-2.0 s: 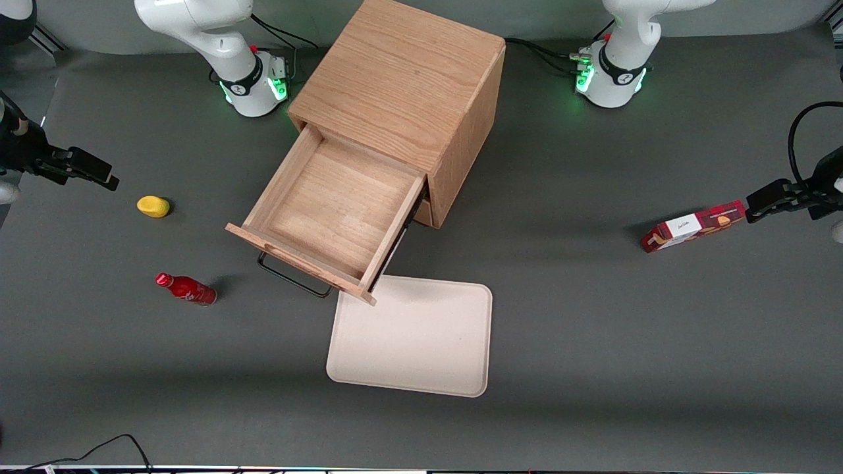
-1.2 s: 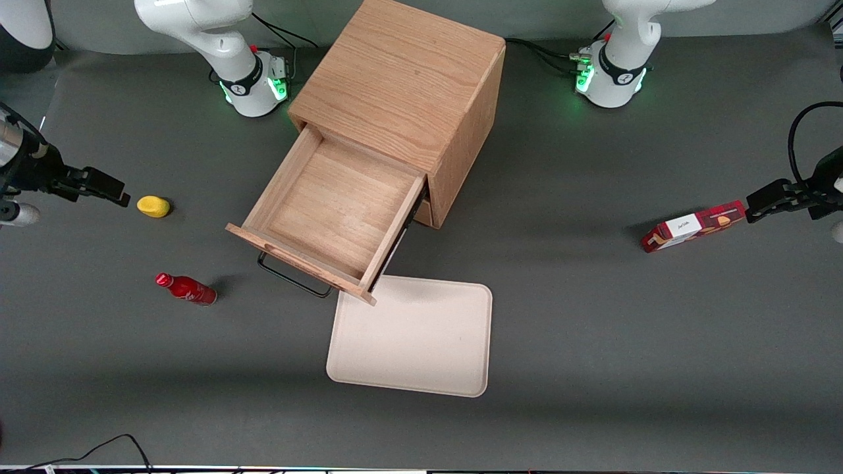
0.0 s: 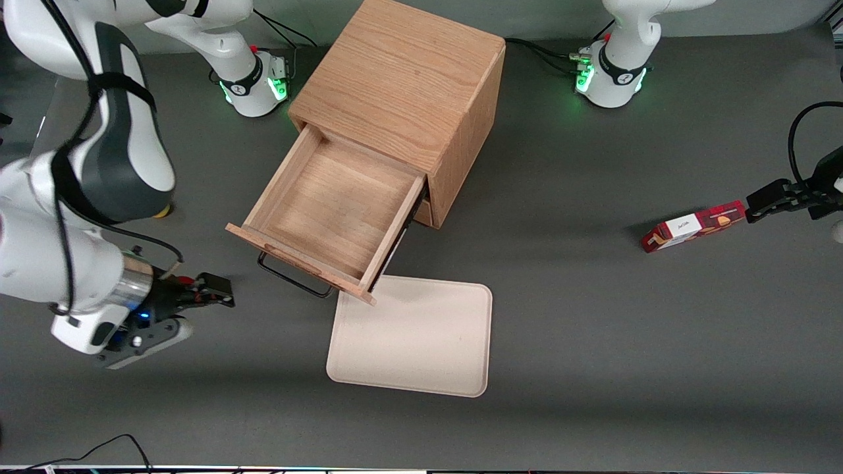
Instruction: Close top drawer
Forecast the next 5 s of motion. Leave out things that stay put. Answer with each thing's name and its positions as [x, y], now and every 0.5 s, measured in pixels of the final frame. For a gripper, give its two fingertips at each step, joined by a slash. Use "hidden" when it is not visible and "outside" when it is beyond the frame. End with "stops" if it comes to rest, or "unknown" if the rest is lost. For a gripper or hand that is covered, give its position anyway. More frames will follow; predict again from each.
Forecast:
wooden top drawer: [333, 211] [333, 211] [333, 211] [333, 211] [333, 210] [335, 208] [337, 205] [343, 194] [349, 183] [355, 173] [361, 163]
gripper: [183, 321]/[228, 302] [232, 327]/[268, 298] [256, 312]/[283, 280] [265, 309]/[289, 276] [270, 306]/[292, 274] [274, 303]/[296, 272] [281, 300]/[302, 268] [294, 291]/[314, 259] [298, 277]/[319, 245] [308, 265]/[330, 233] [309, 253]/[330, 221]

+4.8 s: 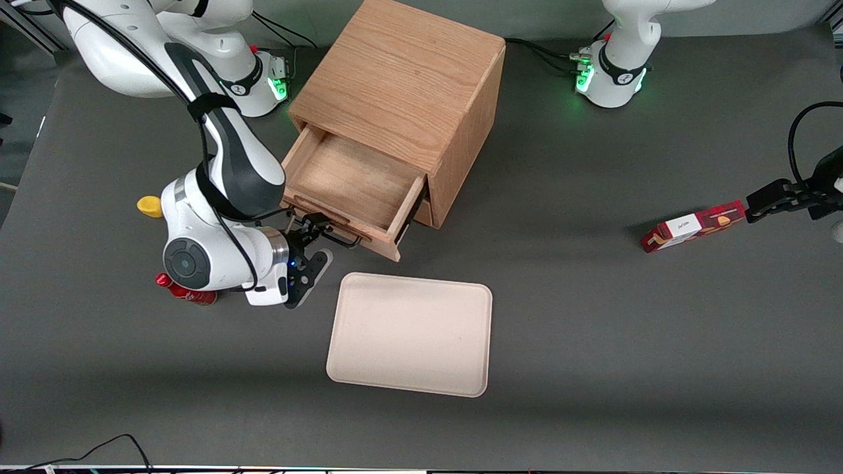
wooden top drawer: [358, 169] [364, 157] [371, 145] [378, 133] [384, 123] [389, 116] stops
gripper: [307, 260]/[329, 228] [310, 245]/[332, 214] [321, 232]/[344, 201] [328, 220]/[351, 189] [335, 211]/[359, 181] [343, 206]/[367, 175] [345, 203]/[369, 172] [346, 202]/[370, 171] [346, 202]/[370, 172] [335, 207]/[360, 175] [296, 221]/[328, 191]

